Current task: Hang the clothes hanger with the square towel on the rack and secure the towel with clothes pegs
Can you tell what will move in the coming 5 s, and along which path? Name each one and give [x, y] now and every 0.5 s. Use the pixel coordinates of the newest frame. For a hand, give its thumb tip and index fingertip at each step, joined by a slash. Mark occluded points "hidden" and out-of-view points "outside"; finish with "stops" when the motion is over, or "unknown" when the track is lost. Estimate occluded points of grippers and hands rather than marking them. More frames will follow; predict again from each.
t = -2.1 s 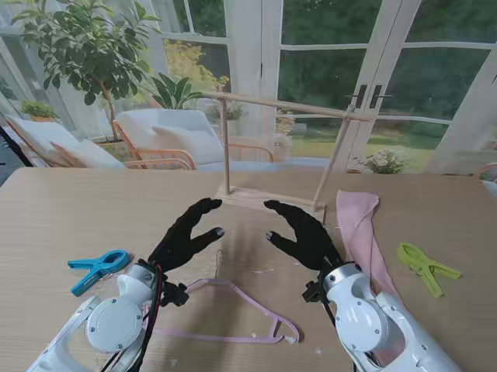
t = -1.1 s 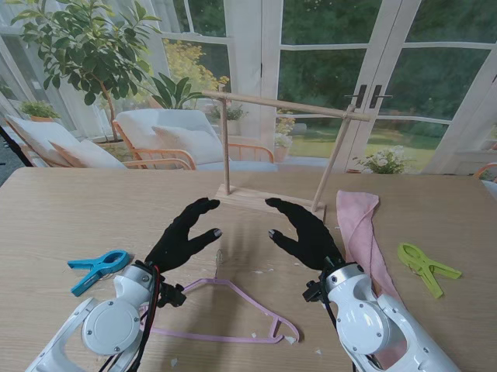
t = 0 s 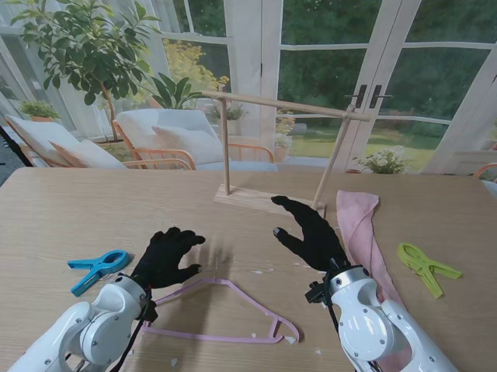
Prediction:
purple clothes hanger: [220, 308] [220, 308] [219, 308] [217, 308] [215, 306] [211, 301] [212, 283] [214, 266] [216, 250] [215, 242] [211, 238]
left robot hand: [200, 268]/[204, 240] [196, 288]/[205, 260] [196, 290]/[203, 271] [196, 287]/[200, 274] [197, 281]/[200, 271] [201, 272]/[202, 263] [207, 264]/[203, 252] [212, 253]/[205, 241] [214, 240]/[206, 231] [212, 235]/[202, 226] [208, 233]/[199, 223]

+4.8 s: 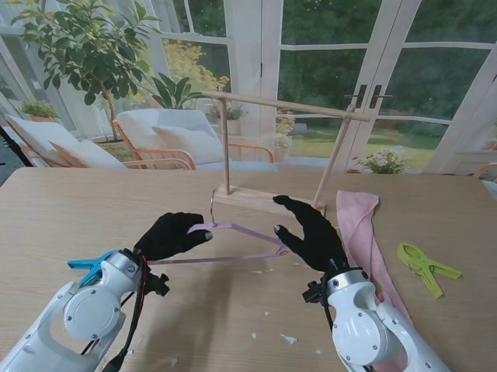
purple clothes hanger: [213, 239] [209, 236] [207, 235] [207, 234] [208, 236] [210, 236] [211, 236] [213, 232] [214, 221] [226, 217] [240, 225]
pink square towel: [373, 283] [373, 283] [373, 283] [373, 283] [373, 283] [375, 284] [375, 285] [364, 281] [345, 276] [322, 269] [300, 262]
left robot hand: [210, 235]/[202, 224] [204, 231]/[194, 221] [201, 230]/[191, 219] [201, 229]/[191, 219] [203, 230]/[193, 220] [204, 230]/[194, 220] [205, 229]/[195, 220] [207, 222]/[196, 214] [211, 211]/[199, 204] [223, 207]/[212, 200] [236, 211]/[225, 205]
right robot hand: [276, 228]/[274, 198] [297, 230]/[295, 204] [332, 228]/[333, 207] [343, 236]/[359, 214] [343, 242]/[363, 219] [351, 244]/[364, 220] [353, 236]/[358, 214] [349, 229]/[347, 209] [338, 228]/[332, 208] [321, 225]/[313, 203] [301, 214]/[295, 192]

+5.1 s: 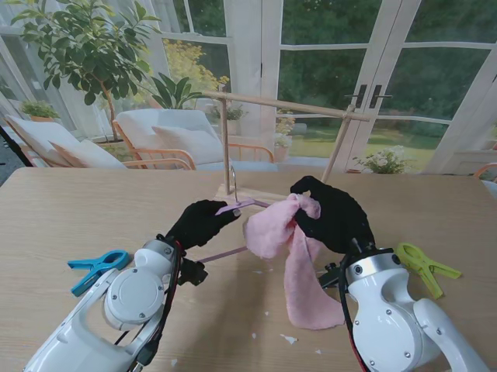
purple clothes hanger: [242, 226] [248, 227] [254, 228] [251, 230] [246, 232] [245, 228] [248, 226] [247, 222] [243, 214] [243, 205] [244, 200]
pink square towel: [297, 260] [286, 260] [278, 262] [277, 256] [274, 257] [273, 262] [272, 265] [274, 271] [271, 270] [269, 267] [268, 263]
left robot hand: [238, 212]/[227, 206] [243, 211]/[231, 206] [247, 209]/[235, 207] [247, 208]/[235, 210] [247, 207]/[238, 212] [248, 205]/[242, 216] [248, 204]/[242, 216] [248, 203]/[240, 212] [243, 197]/[235, 206] [240, 188]/[232, 198] [241, 181]/[234, 192]
right robot hand: [297, 212]/[292, 190] [286, 215]/[282, 193] [277, 219]/[274, 198] [276, 210]/[277, 189] [271, 213]/[272, 193] [263, 222]/[263, 202] [255, 230]/[258, 203] [255, 232]/[268, 200] [285, 226]/[281, 206] [278, 232]/[284, 213] [266, 247]/[281, 225]

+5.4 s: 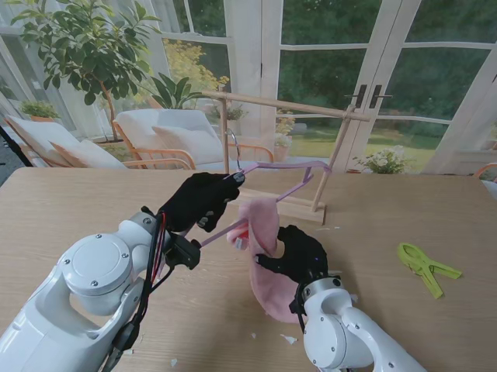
pink square towel: [267, 260] [268, 253] [270, 248] [261, 251] [260, 253] [252, 253] [248, 252] stops
right robot hand: [257, 258]/[279, 233] [264, 249]/[279, 226] [267, 232]/[279, 208] [255, 226]/[262, 201] [241, 233]/[256, 197] [259, 226]/[267, 201] [266, 231]/[273, 210] [264, 230]/[266, 216] [266, 229]/[266, 218] [271, 226]/[273, 216] [268, 226]/[275, 213]

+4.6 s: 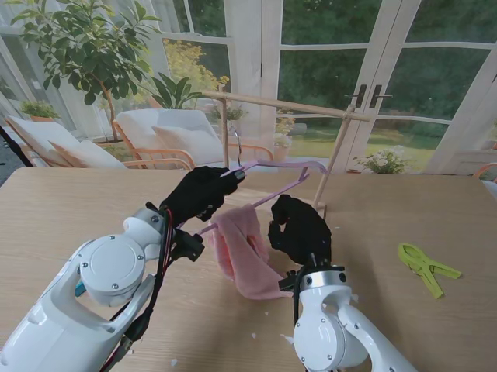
purple clothes hanger: [245, 191] [245, 190] [248, 192] [245, 188] [246, 198] [239, 198] [238, 186] [240, 182] [243, 182] [246, 182] [247, 184]
pink square towel: [245, 253] [245, 253] [246, 254] [248, 253] [256, 253] [283, 244] [271, 236] stops
left robot hand: [242, 174]/[234, 182] [239, 172]/[231, 181] [242, 173]/[235, 183] [237, 167]/[231, 177] [241, 176]/[232, 184] [230, 174]/[222, 183] [229, 164]/[223, 175] [231, 161]/[225, 172] [235, 161]/[230, 172] [239, 162]/[233, 172] [240, 163]/[235, 175]
right robot hand: [273, 225]/[275, 215] [267, 226]/[276, 213] [256, 233]/[262, 214] [263, 231]/[267, 222] [267, 217]/[271, 208] [301, 202]/[306, 195] [297, 213]/[303, 195] [290, 218]/[297, 196] [282, 221]/[288, 198] [275, 223]/[281, 201] [274, 220]/[280, 207]

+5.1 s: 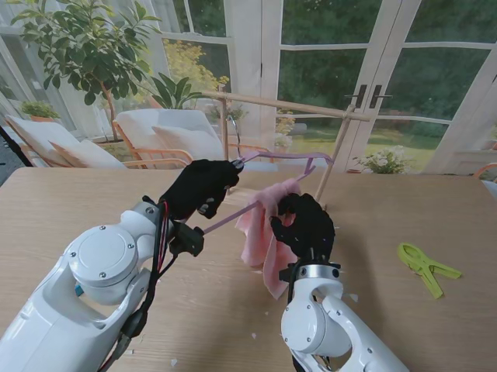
purple clothes hanger: [248, 184] [248, 184] [245, 183] [246, 182] [248, 183] [249, 184] [252, 184] [253, 182] [249, 174] [246, 170] [242, 169]
pink square towel: [271, 233] [272, 234] [269, 231] [270, 232] [270, 235] [270, 239] [262, 242] [253, 242] [249, 237] [243, 235] [241, 236]
left robot hand: [241, 164]/[235, 175] [240, 163]/[235, 174] [240, 163]/[235, 174] [240, 162]/[234, 174] [241, 163]/[235, 174] [243, 163]/[236, 175] [245, 163]/[239, 175] [246, 159]/[240, 171] [244, 150]/[238, 163] [242, 146]/[236, 159] [237, 146]/[232, 159]
right robot hand: [273, 219]/[280, 208] [276, 219]/[274, 208] [275, 215]/[276, 197] [275, 215]/[276, 197] [275, 212]/[276, 197] [274, 209]/[276, 197] [258, 208]/[259, 198] [230, 214]/[228, 202] [211, 230]/[209, 210] [219, 238]/[221, 210] [267, 220]/[269, 198]

